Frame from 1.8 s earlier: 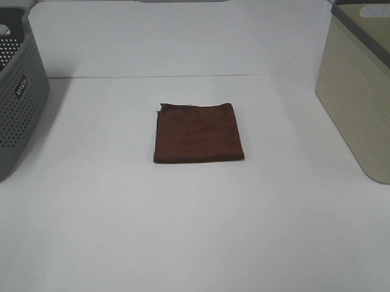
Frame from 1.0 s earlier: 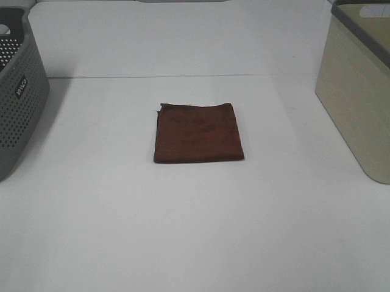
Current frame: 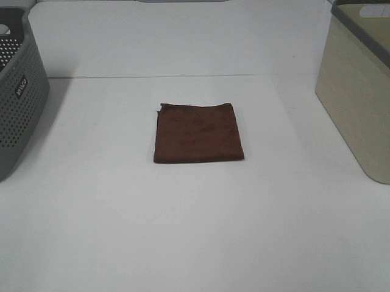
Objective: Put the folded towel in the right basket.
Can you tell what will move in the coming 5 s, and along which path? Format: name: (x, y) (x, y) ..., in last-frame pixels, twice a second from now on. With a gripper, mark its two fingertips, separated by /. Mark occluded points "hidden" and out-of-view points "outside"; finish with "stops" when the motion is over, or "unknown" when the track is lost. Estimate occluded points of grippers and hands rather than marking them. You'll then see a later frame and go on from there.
black robot gripper: outside outside outside outside outside outside (366, 50)/(389, 55) (287, 76)/(333, 80) (250, 93)/(295, 101) (227, 107)/(264, 120) (216, 113)/(249, 128)

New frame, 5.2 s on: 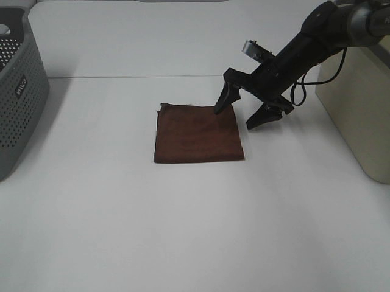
folded brown towel: (199, 134) (196, 134) (191, 133) (228, 100) (282, 50) (326, 18) (376, 16) (385, 40) hidden hidden hidden
black robot gripper: (216, 113)/(249, 128) (207, 126)/(231, 130) (211, 124)/(221, 124) (240, 81)/(245, 79) (282, 22)/(286, 20) outside outside outside outside outside outside

